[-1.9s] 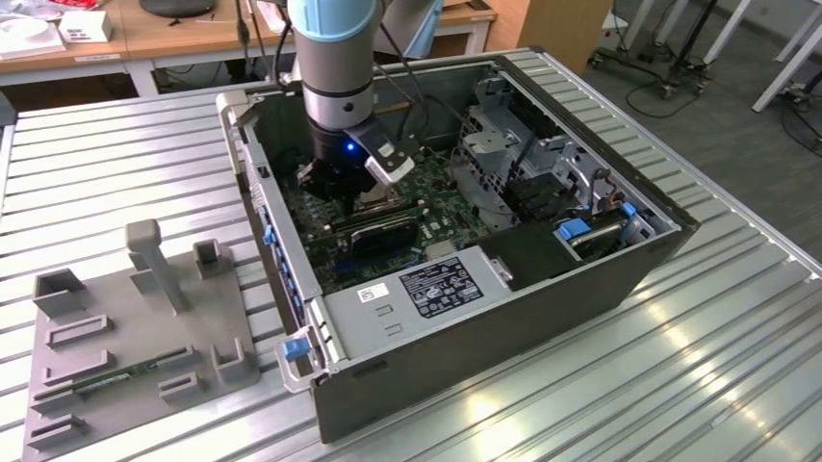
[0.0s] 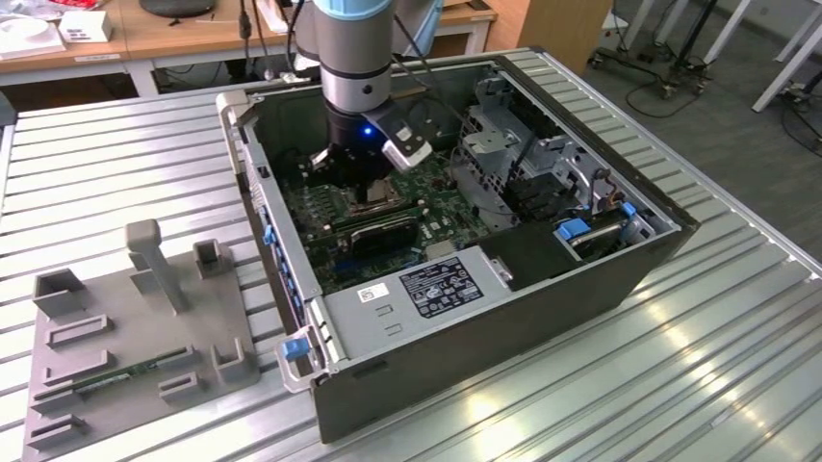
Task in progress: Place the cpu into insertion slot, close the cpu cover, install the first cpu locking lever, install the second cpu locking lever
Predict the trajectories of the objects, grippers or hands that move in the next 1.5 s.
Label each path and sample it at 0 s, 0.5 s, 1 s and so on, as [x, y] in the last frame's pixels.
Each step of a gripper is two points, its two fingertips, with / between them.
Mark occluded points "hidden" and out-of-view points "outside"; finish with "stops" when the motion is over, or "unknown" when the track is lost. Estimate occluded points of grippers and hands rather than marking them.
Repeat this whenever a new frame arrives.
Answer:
gripper: [363, 200]/[363, 200] [375, 197]/[375, 197] [379, 193]/[379, 193] [376, 187]/[376, 187]

